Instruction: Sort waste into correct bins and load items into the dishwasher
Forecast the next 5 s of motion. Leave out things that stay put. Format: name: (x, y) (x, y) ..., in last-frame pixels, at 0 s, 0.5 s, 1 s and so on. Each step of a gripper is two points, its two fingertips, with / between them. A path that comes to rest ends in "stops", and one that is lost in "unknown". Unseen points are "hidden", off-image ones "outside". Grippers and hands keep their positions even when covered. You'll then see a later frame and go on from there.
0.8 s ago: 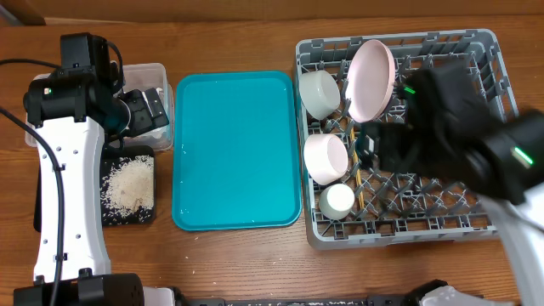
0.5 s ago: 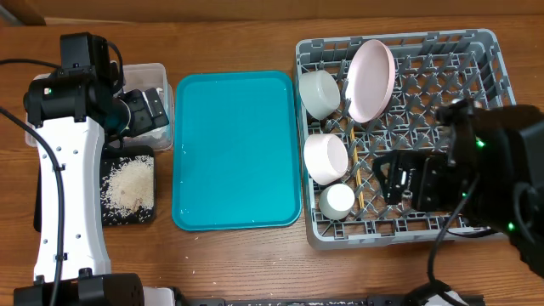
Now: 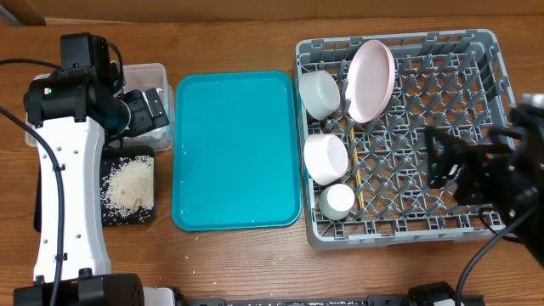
robot's left gripper: (116, 136)/(161, 117) (116, 136)/(161, 117) (116, 136)/(161, 117) (116, 136)/(161, 117) (116, 136)/(161, 117) (116, 136)/(161, 117) (108, 118)/(159, 101) (155, 130)/(203, 138) (164, 170)/(209, 177) (163, 178)/(207, 183) (163, 178)/(207, 183)
robot's right gripper: (428, 129)/(490, 126) (409, 157)/(464, 147) (395, 171)/(443, 162) (389, 175)/(435, 166) stops

